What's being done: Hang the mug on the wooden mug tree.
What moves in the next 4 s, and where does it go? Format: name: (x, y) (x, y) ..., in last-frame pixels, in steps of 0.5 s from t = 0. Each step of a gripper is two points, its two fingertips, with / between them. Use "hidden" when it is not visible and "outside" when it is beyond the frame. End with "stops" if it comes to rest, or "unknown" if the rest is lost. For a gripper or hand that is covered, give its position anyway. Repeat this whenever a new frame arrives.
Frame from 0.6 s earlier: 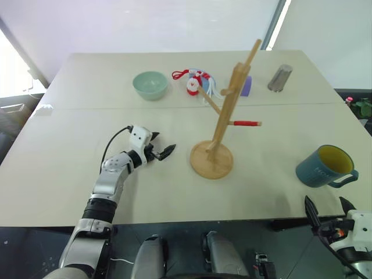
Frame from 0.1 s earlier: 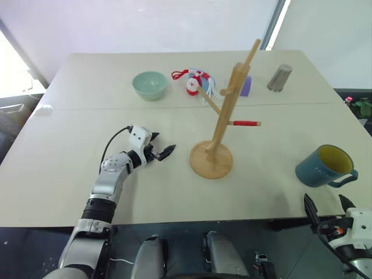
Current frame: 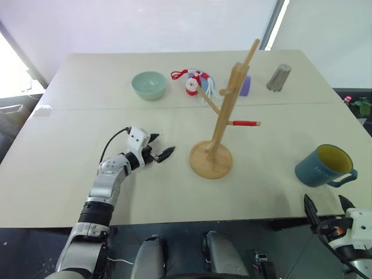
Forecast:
blue mug with yellow interior: (325, 166) (325, 166) (325, 166) (324, 164) (301, 162) (279, 159) (259, 155) (248, 142) (238, 144)
left gripper: (160, 134)/(176, 146) (175, 147)/(187, 166) (191, 159)/(198, 185) (203, 169)/(208, 201) (195, 159)/(200, 188) (186, 149)/(193, 175) (178, 140)/(188, 164) (176, 135)/(187, 158) (177, 129)/(188, 154)
right gripper: (305, 194)/(339, 195) (316, 188)/(350, 191) (327, 182)/(362, 187) (334, 177)/(369, 183) (314, 164)/(338, 166) (295, 151)/(306, 148) (276, 138)/(279, 131) (263, 123)/(266, 115) (250, 125)/(252, 117)

